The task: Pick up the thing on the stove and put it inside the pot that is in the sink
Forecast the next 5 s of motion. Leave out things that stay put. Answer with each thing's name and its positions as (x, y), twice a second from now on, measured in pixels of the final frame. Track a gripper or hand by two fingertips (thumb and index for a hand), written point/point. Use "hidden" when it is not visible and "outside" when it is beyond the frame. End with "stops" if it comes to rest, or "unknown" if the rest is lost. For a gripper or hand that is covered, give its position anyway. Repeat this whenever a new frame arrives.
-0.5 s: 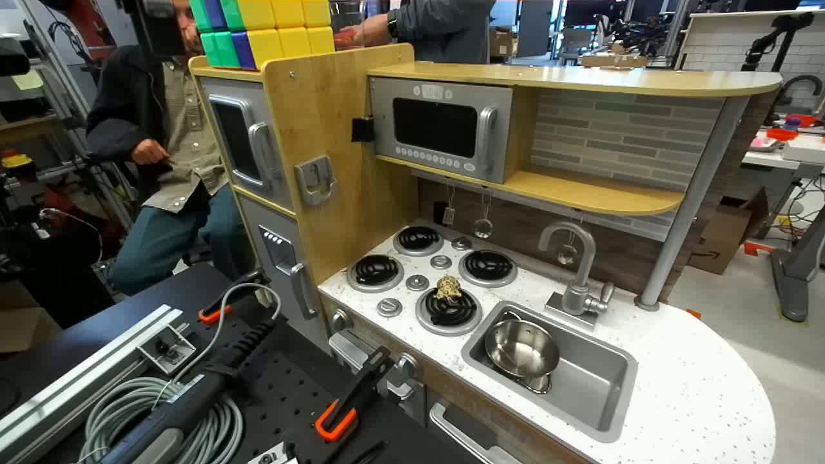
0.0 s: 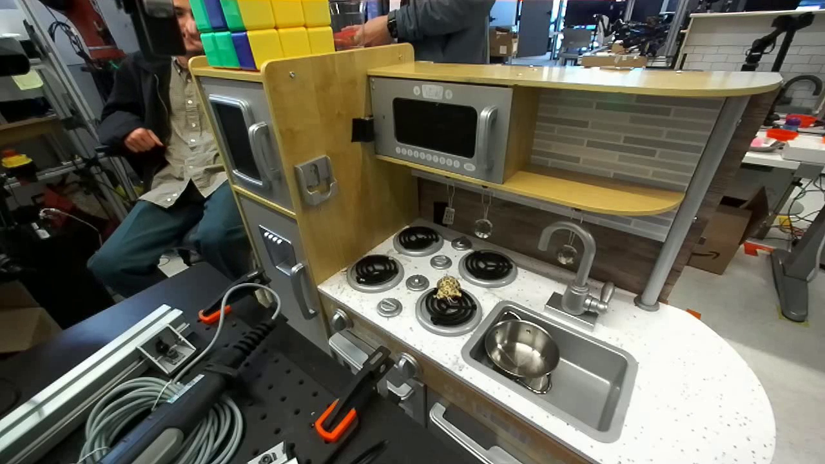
human hand on the right: (347, 28)/(336, 37) (353, 28)/(342, 38) (358, 28)/(348, 39) (358, 30)/(349, 40) (358, 30)/(349, 40) outside (348, 23)/(338, 32) (347, 20)/(337, 30) (344, 16)/(335, 27) (342, 11)/(333, 24) (341, 10)/(332, 20)
gripper: (171, 54)/(160, 60) (171, 54)/(160, 60) (173, 54)/(162, 60) (295, 123)/(286, 110) (360, 201)/(350, 179) (380, 200)/(350, 182) (372, 221)/(333, 203) (389, 231)/(351, 213) (424, 265)/(392, 246) (441, 285)/(417, 263) (446, 296)/(428, 271)

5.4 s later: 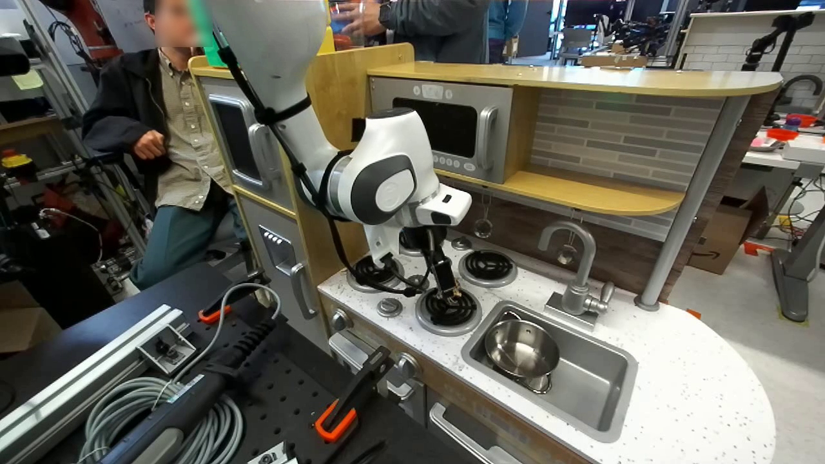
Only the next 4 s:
small leopard-print plush toy: (447, 289) (447, 290) (451, 283) (474, 282) (526, 334) (541, 336) (534, 302) (521, 312) (512, 335)
human hand on the right: (339, 6)/(330, 17) (340, 9)/(330, 19) (342, 12)/(332, 22) (346, 16)/(338, 29) outside outside outside outside (388, 23)/(385, 34)
gripper: (448, 295)/(433, 268) (457, 302)/(446, 279) (462, 293)/(459, 284) (482, 281)/(481, 277) (560, 354)/(557, 347) (561, 336)/(559, 329) (541, 304)/(539, 297) (544, 267)/(537, 240) (519, 239)/(511, 197)

